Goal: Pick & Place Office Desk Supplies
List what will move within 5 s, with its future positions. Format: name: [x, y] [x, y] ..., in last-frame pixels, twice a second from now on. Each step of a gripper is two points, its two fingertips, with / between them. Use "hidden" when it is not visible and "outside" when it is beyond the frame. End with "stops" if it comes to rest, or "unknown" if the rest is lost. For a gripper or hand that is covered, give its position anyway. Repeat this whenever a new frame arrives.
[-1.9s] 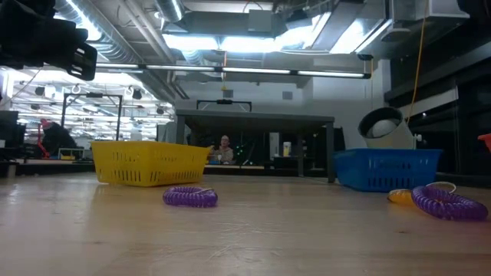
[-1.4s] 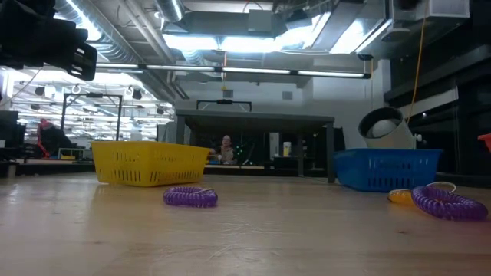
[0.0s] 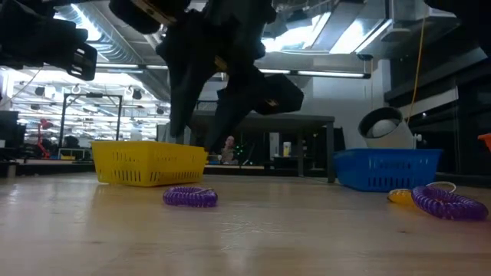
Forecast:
right gripper: [174, 137]/[208, 152] [189, 162]/[212, 170] [208, 187]/[219, 190] outside outside outside outside outside outside outside outside

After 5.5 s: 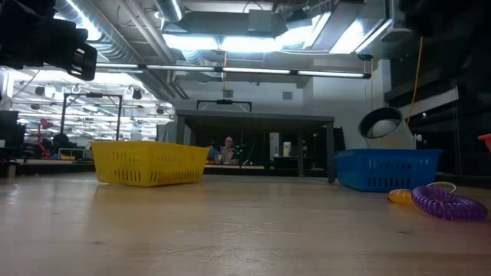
purple spiral coil keychain: [449, 203] [449, 203] [449, 203] [449, 203] [449, 203] [446, 206] [421, 180] [383, 133] [361, 105] hidden hidden
orange spiral coil keychain: [421, 198] [421, 198] [421, 198] [421, 198] [421, 198] [414, 196] stops
right gripper: [465, 83]/[488, 94] [455, 113]/[478, 124] [445, 144]/[469, 155] [435, 175]/[459, 186] [422, 176]/[447, 188] [419, 184]/[443, 195] [404, 158]/[422, 167] [381, 106]/[390, 111] [367, 75]/[371, 77] outside outside

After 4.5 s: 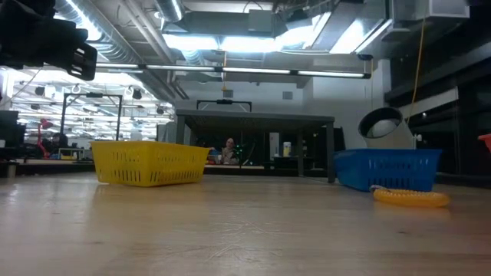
orange spiral coil keychain: [411, 198] [411, 198] [411, 198] [411, 198] [411, 198] [411, 198] [402, 197] [358, 193] [259, 147] hidden hidden
right gripper: outside outside outside outside [383, 110]/[391, 116] [373, 150]/[380, 156] [376, 182]/[382, 186] [333, 191]/[338, 196] [241, 137]/[245, 143] outside outside

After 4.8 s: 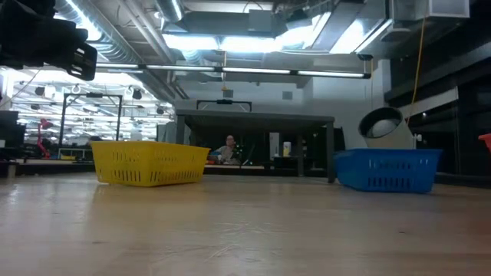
left gripper: [75, 24]/[87, 33] [75, 24]/[87, 33] [75, 24]/[87, 33] [75, 24]/[87, 33] [75, 24]/[87, 33] [75, 24]/[87, 33] [75, 24]/[87, 33] [75, 24]/[87, 33] [75, 24]/[87, 33] [75, 24]/[87, 33] [87, 21]/[97, 30]
right gripper: outside outside outside outside outside outside outside outside [255, 20]/[272, 40] [251, 27]/[268, 45] [250, 31]/[268, 47]

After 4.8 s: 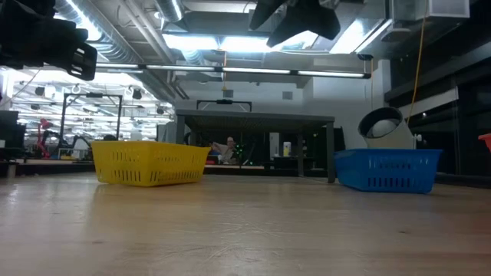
yellow plastic basket: [150, 163] [150, 163] [150, 163] [150, 163] [150, 163] [150, 163] [149, 163] [150, 152] [160, 98] [170, 58] [186, 68]
left gripper: [75, 24]/[87, 33] [104, 16]/[112, 25] [118, 20]/[122, 30] [120, 35]/[124, 51] [117, 80]/[108, 98] [141, 129]/[129, 143] [133, 142]/[125, 150] [126, 140]/[123, 144] [130, 87]/[126, 91] [143, 67]/[141, 72] [165, 72]/[163, 75]
right gripper: [250, 30]/[268, 47] [250, 31]/[269, 48] [250, 33]/[268, 52] [248, 33]/[265, 52] [244, 30]/[262, 48] [239, 25]/[256, 44] [239, 25]/[256, 43] [239, 25]/[256, 43] [240, 25]/[256, 43] [238, 22]/[254, 41] [235, 18]/[250, 40]

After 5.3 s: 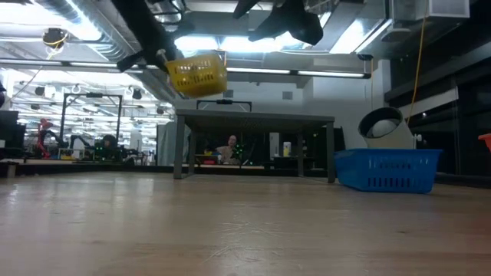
yellow plastic basket: [196, 75] [203, 82] [209, 90] [207, 94] stops
left gripper: [176, 75]/[173, 77] [183, 79]/[179, 82] [189, 83]/[185, 86] [187, 88]/[184, 92] [190, 93]/[187, 98] [189, 91]/[184, 97] [188, 86]/[181, 90] [188, 81]/[177, 83] [180, 43]/[169, 47] outside outside
right gripper: [234, 18]/[249, 40] [234, 15]/[247, 38] [233, 13]/[245, 36] [232, 10]/[243, 34] [232, 8]/[242, 33] [232, 8]/[241, 32] [231, 6]/[240, 30] [229, 4]/[238, 29] [219, 8]/[229, 30] [210, 8]/[218, 27] [206, 3]/[209, 21]

